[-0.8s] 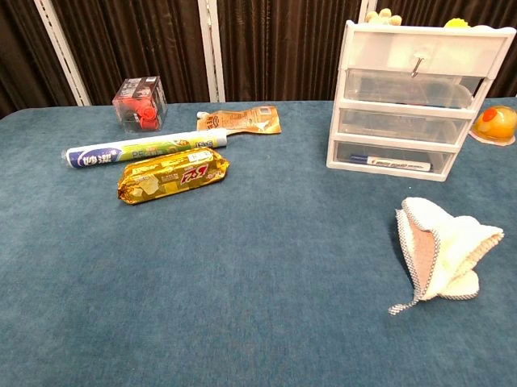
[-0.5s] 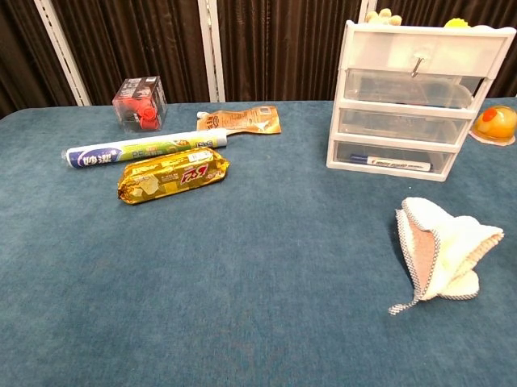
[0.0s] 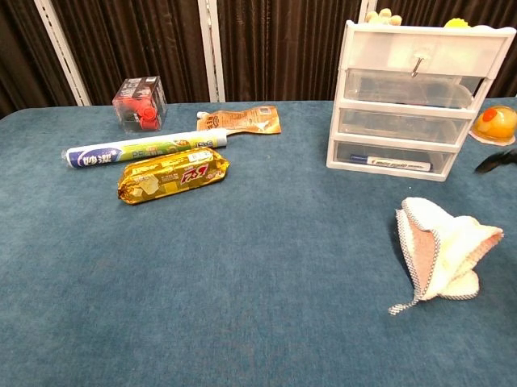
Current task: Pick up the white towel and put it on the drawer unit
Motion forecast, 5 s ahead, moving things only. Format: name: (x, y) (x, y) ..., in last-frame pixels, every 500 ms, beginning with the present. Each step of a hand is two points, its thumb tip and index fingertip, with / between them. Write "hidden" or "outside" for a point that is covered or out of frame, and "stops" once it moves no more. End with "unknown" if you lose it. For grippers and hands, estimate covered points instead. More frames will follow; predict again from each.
white towel: (444, 250) (440, 251) (439, 267) (464, 157) (492, 97) (511, 91) (508, 87) (500, 80) (494, 76) stops
black and white robot hand: (515, 238)/(476, 170) (473, 264)/(434, 198) (450, 279)/(427, 237) (462, 166)/(455, 139) outside outside outside (503, 84)/(507, 60) stops

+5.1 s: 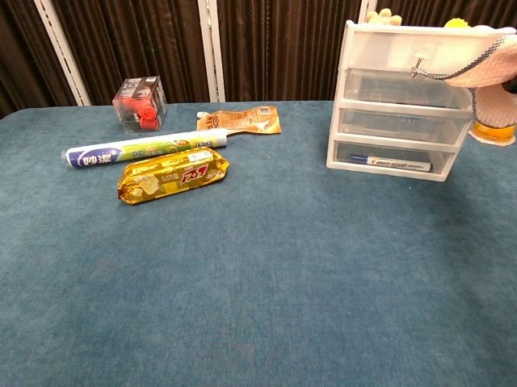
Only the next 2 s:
white towel: (494, 77) (491, 79) (488, 90) (482, 120) (451, 169)
black and white robot hand: (502, 85)/(507, 62) (497, 85)/(503, 63) (493, 96)/(499, 74) (481, 124)/(490, 98) (487, 154)/(500, 94)

